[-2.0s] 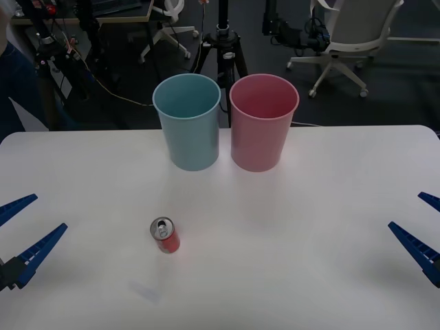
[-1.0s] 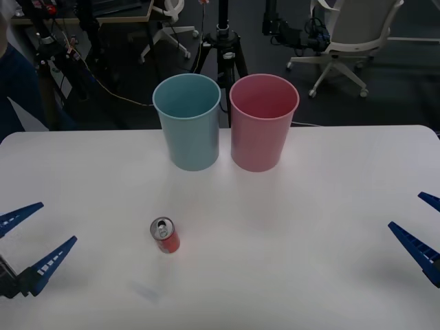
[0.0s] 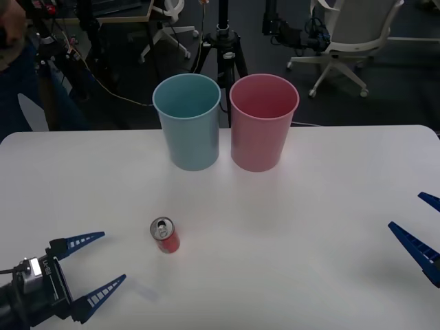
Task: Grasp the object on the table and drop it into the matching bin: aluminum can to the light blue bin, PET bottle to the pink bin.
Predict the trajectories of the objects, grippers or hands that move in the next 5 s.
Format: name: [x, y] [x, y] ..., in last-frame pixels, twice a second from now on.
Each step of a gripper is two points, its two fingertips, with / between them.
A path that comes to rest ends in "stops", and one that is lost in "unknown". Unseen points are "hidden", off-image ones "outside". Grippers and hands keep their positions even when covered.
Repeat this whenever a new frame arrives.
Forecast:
red aluminum can: [165, 235] [165, 235] [165, 235] [165, 235] [163, 234] [156, 227] [143, 214] [126, 194] [112, 161] [121, 116] [144, 68]
robot's left gripper: [124, 275]/[104, 235] [153, 267]/[134, 229] [174, 253]/[154, 219] [184, 246]/[163, 212] [176, 232]/[170, 221] [173, 227]/[172, 224] [158, 214]/[157, 212] [138, 188]/[136, 185] [124, 155]/[122, 152] [125, 92]/[123, 90] [158, 50]/[156, 48]

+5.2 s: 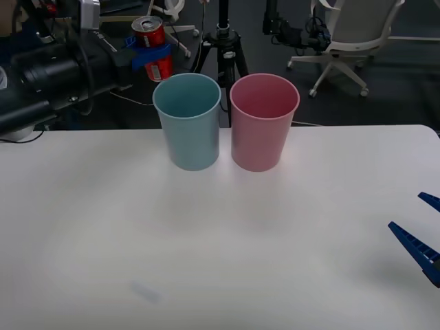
red aluminum can: [153, 49] [171, 55] [181, 58] hidden hidden hidden hidden hidden hidden hidden hidden
robot's left gripper: [167, 41]/[165, 39] [188, 49]/[186, 48] [193, 53]/[190, 51] [206, 60]/[179, 44] [208, 61]/[179, 44] [196, 66]/[170, 46] [168, 78]/[143, 54] [143, 105]/[120, 75] [112, 139]/[86, 107] [96, 173]/[66, 141] [89, 217]/[60, 181]

